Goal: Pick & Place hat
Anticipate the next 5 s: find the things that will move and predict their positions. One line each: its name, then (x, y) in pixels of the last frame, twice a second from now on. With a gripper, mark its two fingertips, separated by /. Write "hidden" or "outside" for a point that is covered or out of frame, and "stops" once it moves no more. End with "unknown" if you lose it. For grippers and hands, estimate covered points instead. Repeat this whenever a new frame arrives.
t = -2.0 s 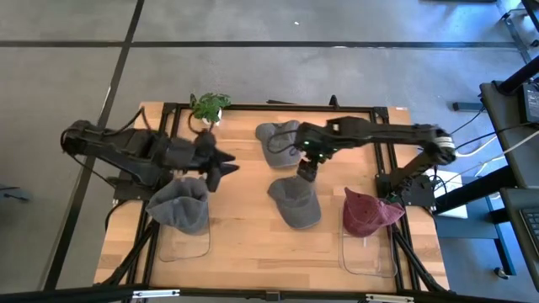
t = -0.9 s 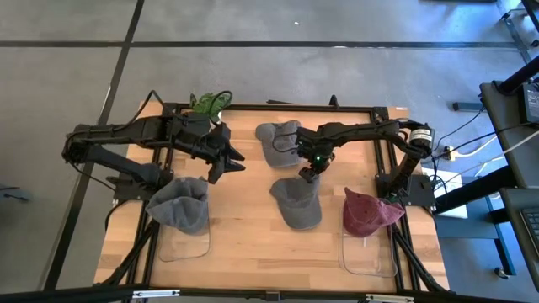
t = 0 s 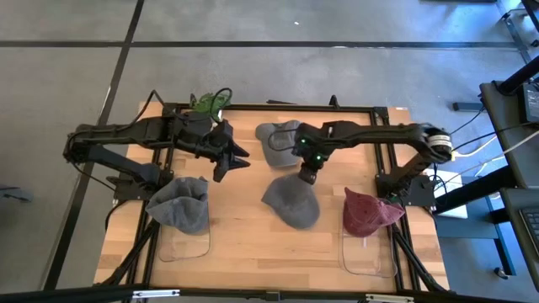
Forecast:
grey baseball cap: (293, 200) (282, 158) (284, 160) (285, 164) (285, 169) (285, 173) (264, 187) (237, 203) (213, 216) (203, 214) (193, 212)
robot's left gripper: (249, 156)/(250, 165) (265, 154)/(267, 163) (277, 161)/(278, 170) (283, 157)/(282, 168) (283, 157)/(283, 167) (278, 163)/(278, 171) (277, 168)/(277, 169) (252, 189)/(252, 190) (207, 217)/(207, 218) (184, 220)/(184, 221) (183, 218)/(183, 219)
robot's right gripper: (301, 177)/(301, 177) (293, 163)/(293, 163) (292, 165)/(292, 165) (292, 166)/(292, 166) (290, 168)/(290, 168) (291, 168)/(291, 168) (291, 169)/(291, 169) (305, 157)/(308, 145) (317, 148)/(322, 135) stops

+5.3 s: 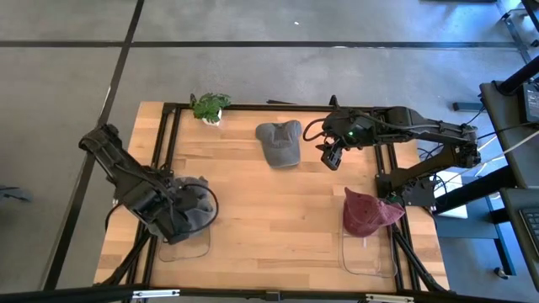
grey baseball cap: (187, 210) (186, 212) (184, 214) (183, 215) (185, 224) stops
grey baseball cap: (280, 143) (280, 143) (280, 143) (280, 143) (280, 143) (280, 143) (280, 143) (281, 160) (282, 176) (283, 189) (282, 189)
robot's left gripper: (181, 212)/(182, 215) (180, 209)/(182, 213) (179, 206)/(183, 215) (185, 195)/(191, 204) (190, 171)/(196, 179) (255, 139)/(259, 147) (278, 128)/(283, 136) (276, 129)/(281, 135) (280, 157)/(284, 164) (282, 180)/(284, 189) (278, 154)/(280, 164)
robot's right gripper: (317, 147)/(323, 136) (317, 147)/(322, 136) (317, 148)/(322, 136) (317, 149)/(322, 137) (319, 150)/(323, 137) (319, 154)/(322, 141) (307, 155)/(311, 143) (303, 147)/(309, 137) (304, 152)/(309, 143) (308, 169)/(312, 161) (306, 170)/(310, 165)

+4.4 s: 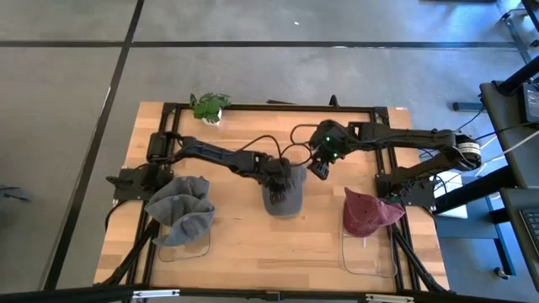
grey baseball cap: (283, 189) (282, 189) (282, 190) (280, 191) (279, 189) (293, 172) (300, 188) (300, 227) (294, 235) stops
robot's left gripper: (281, 181)/(284, 189) (279, 160)/(281, 170) (269, 146)/(272, 155) (268, 146)/(271, 155) (268, 146)/(271, 155) (269, 137)/(272, 147) (274, 147)/(274, 159) (285, 176)/(283, 190) (295, 195)/(291, 210) (296, 207)/(291, 219) (293, 213)/(291, 217)
robot's right gripper: (307, 167)/(311, 158) (307, 170)/(311, 165) (303, 173)/(307, 168) (298, 177)/(300, 174) (297, 172)/(297, 172) (303, 163)/(303, 163) (318, 188)/(318, 188) (314, 225)/(314, 225) (308, 230)/(308, 230) stops

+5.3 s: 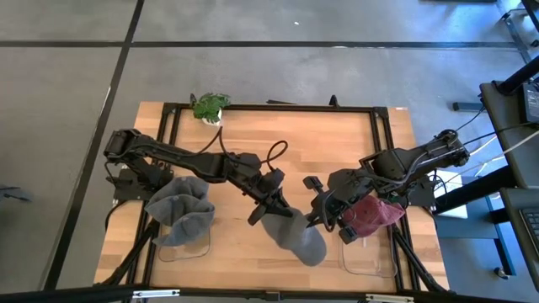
grey baseball cap: (295, 236) (278, 216) (230, 223) (198, 232) (189, 251) (185, 244) (178, 241) (177, 237) (178, 233) stops
robot's left gripper: (292, 214)/(292, 215) (274, 222)/(274, 222) (223, 237)/(223, 237) (187, 239)/(186, 240) (177, 250)/(177, 251) (178, 249)/(178, 250) (177, 232)/(177, 233) (174, 217)/(174, 217) (176, 211)/(176, 212) (183, 226)/(184, 227) (194, 240)/(194, 241)
robot's right gripper: (306, 227)/(306, 226) (316, 209)/(313, 199) (313, 183)/(313, 171) (309, 168)/(312, 158) (303, 163)/(307, 153) (304, 161)/(307, 151) (304, 161)/(307, 151) (304, 161)/(307, 151) (304, 161)/(307, 151) (292, 174)/(294, 163) (292, 174)/(293, 162)

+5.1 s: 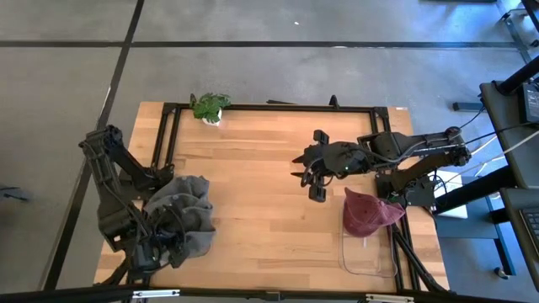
robot's left gripper: (190, 237)/(190, 238) (180, 223)/(182, 226) (179, 210)/(183, 215) (187, 194)/(193, 205) (219, 188)/(221, 200) (224, 166)/(221, 179) (219, 162)/(216, 172) (215, 159)/(213, 168) (215, 160)/(213, 168) (215, 154)/(214, 163) (214, 153)/(214, 161)
robot's right gripper: (292, 174)/(293, 162) (292, 174)/(293, 162) (292, 174)/(294, 162) (300, 173)/(302, 162) (322, 176)/(323, 166) (343, 170)/(342, 161) (348, 163)/(348, 154) (351, 163)/(350, 154) (353, 162)/(352, 154) (347, 163)/(347, 155) (342, 164)/(343, 156)

